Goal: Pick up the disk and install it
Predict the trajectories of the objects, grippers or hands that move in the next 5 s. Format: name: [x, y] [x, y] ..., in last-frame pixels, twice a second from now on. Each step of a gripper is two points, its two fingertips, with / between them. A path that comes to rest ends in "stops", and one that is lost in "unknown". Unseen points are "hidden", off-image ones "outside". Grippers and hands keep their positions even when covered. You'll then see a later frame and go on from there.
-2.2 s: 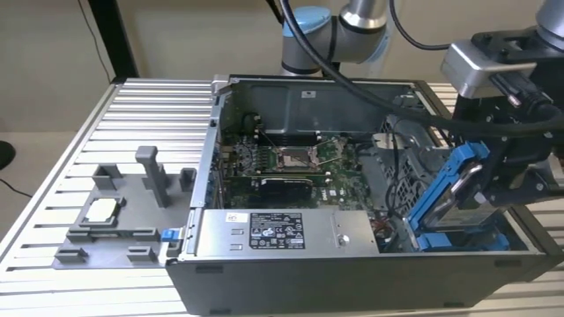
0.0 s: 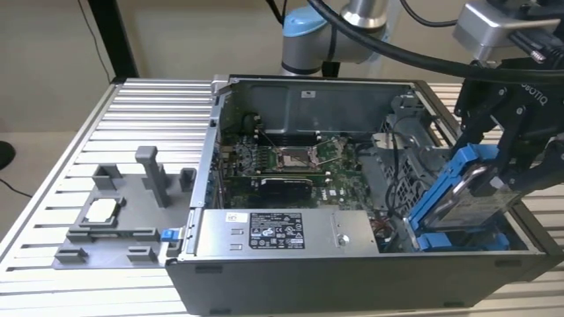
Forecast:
hard disk in blue caddy: [473, 189] [474, 187] [475, 184] [476, 181] [477, 179] [478, 179] [479, 181] [480, 182] [481, 182] stops
black two-finger gripper: [478, 193]/[471, 178] [479, 190]/[472, 175] [479, 187]/[472, 172] [479, 184]/[473, 169] [479, 180]/[473, 166] [481, 180]/[475, 166] [483, 184]/[477, 170] [485, 185]/[479, 171] [486, 186]/[480, 172] [491, 187]/[485, 173] [495, 188]/[487, 174]

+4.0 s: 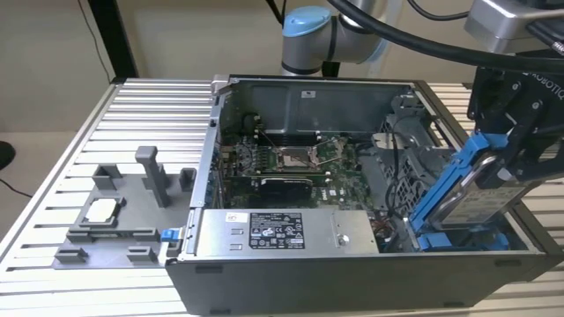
hard disk in blue caddy: [481, 182] [484, 181] [485, 181] [483, 183] [479, 187] [476, 190] [473, 191] [471, 193] [470, 194] [450, 226] [438, 246]
black two-finger gripper: [486, 186]/[480, 172] [491, 187]/[485, 173] [495, 188]/[487, 174] [491, 191]/[484, 177] [486, 195]/[479, 181] [481, 199]/[475, 184] [477, 201]/[472, 186] [474, 203]/[469, 188] [471, 204]/[466, 189] [473, 207]/[459, 183] [474, 208]/[455, 179]

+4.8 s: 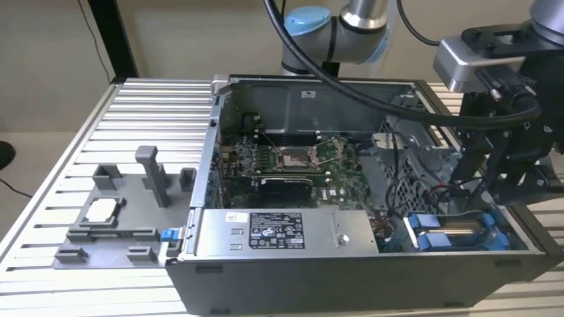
black two-finger gripper: [473, 209]/[455, 180] [475, 207]/[456, 177] [476, 205]/[458, 175] [478, 202]/[460, 172] [478, 200]/[461, 171] [473, 194]/[462, 178] [468, 190]/[464, 183] [467, 190]/[463, 183] [465, 191]/[461, 184] [463, 194]/[458, 187] [467, 198]/[463, 191]

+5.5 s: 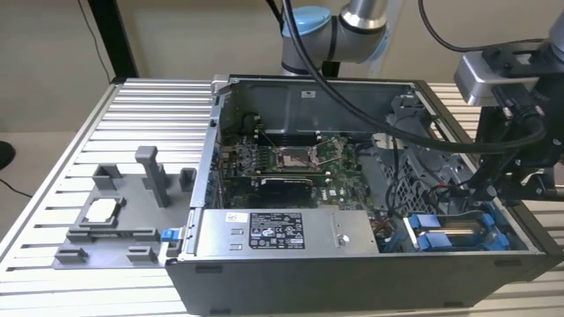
black two-finger gripper: [471, 199]/[467, 192] [467, 200]/[462, 193] [462, 201]/[458, 194] [459, 203]/[455, 195] [456, 204]/[452, 197] [454, 205]/[450, 198] [452, 205]/[448, 198] [451, 203]/[448, 196] [453, 204]/[449, 197] [458, 207]/[454, 200] [461, 211]/[458, 204]

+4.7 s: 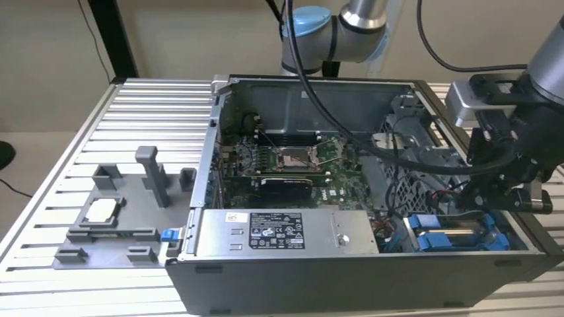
black two-finger gripper: [460, 209]/[457, 202] [462, 213]/[459, 206] [463, 215]/[459, 208] [461, 215]/[457, 208] [459, 216]/[455, 209] [456, 216]/[453, 209] [454, 218]/[451, 211] [456, 218]/[453, 211] [460, 218]/[457, 211] [463, 218]/[460, 211] [466, 218]/[464, 211]

